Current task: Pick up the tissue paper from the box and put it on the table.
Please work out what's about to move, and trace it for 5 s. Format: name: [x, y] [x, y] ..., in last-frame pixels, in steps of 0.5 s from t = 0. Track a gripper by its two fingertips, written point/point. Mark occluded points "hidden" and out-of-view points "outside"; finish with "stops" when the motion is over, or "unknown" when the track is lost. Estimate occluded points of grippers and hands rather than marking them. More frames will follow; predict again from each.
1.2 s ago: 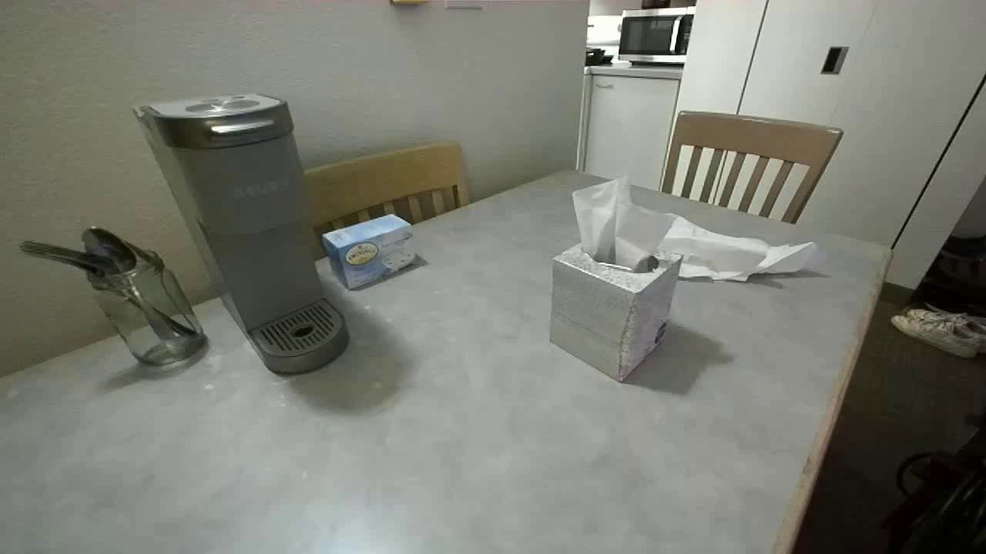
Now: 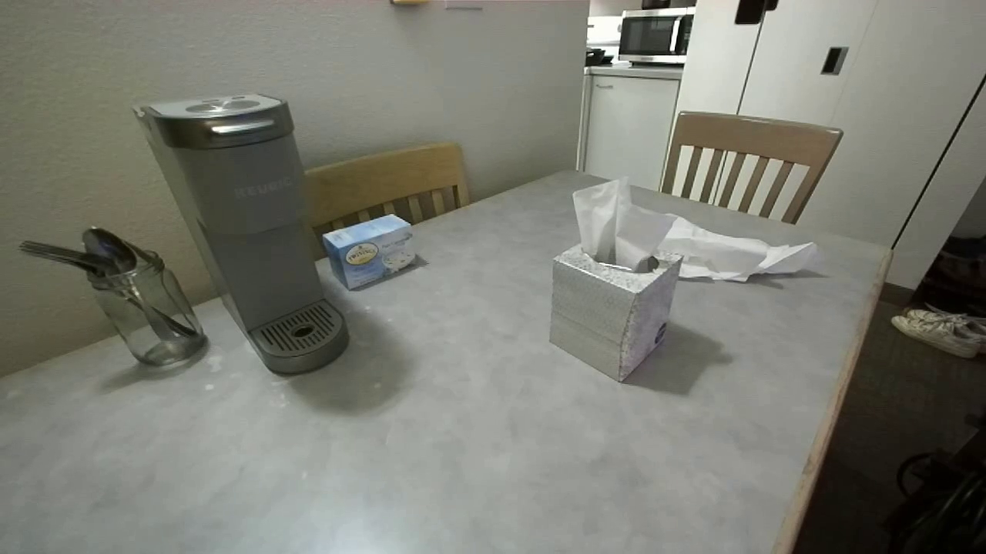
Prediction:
white tissue: [619, 228] [619, 228] [619, 228] [619, 228] [619, 228] [619, 228] [620, 230] [617, 228] [599, 201] [599, 123] [604, 74]
silver patterned tissue box: [615, 309] [615, 309] [615, 309] [615, 309] [615, 309] [615, 309] [615, 309] [615, 309] [608, 303] [597, 294] [593, 291]
gripper: [760, 10]/[746, 23] [684, 47]/[658, 59] [641, 99]/[601, 110] [640, 135]/[584, 150] [662, 180]/[602, 199] [654, 201]/[596, 221] [638, 212]/[598, 225] [617, 215]/[609, 218] [596, 178]/[595, 179] [599, 79]/[598, 79] outside

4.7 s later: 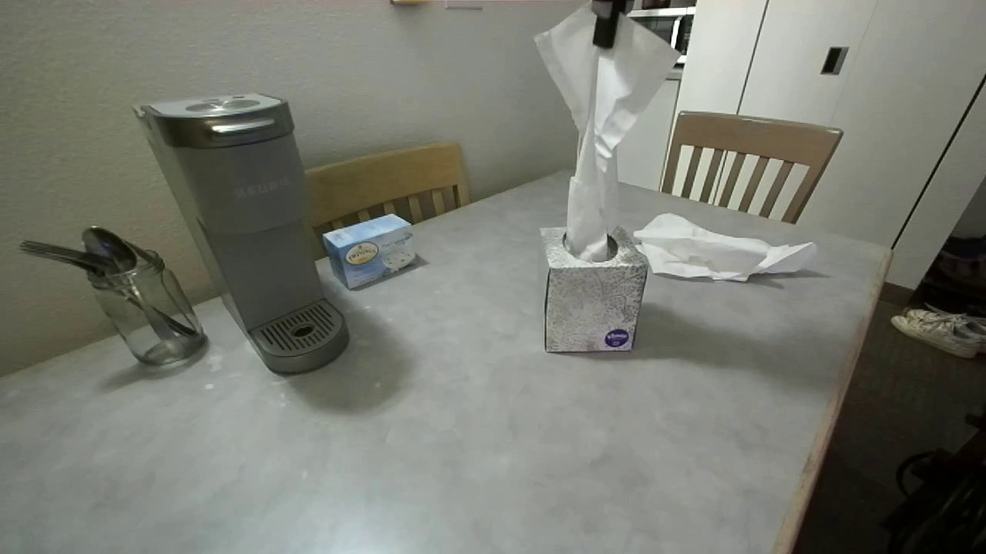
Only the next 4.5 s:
white tissue: [602, 92] [605, 65] [607, 37] [646, 36] [675, 83] [690, 165] [703, 210] [707, 229] [701, 228] [696, 228]
gripper: [604, 42]/[603, 42] outside outside outside [682, 36]/[681, 37] [701, 120]/[700, 120] [704, 183]/[703, 183] [720, 222]/[719, 223] [731, 228]/[726, 231] [729, 170]/[711, 180]

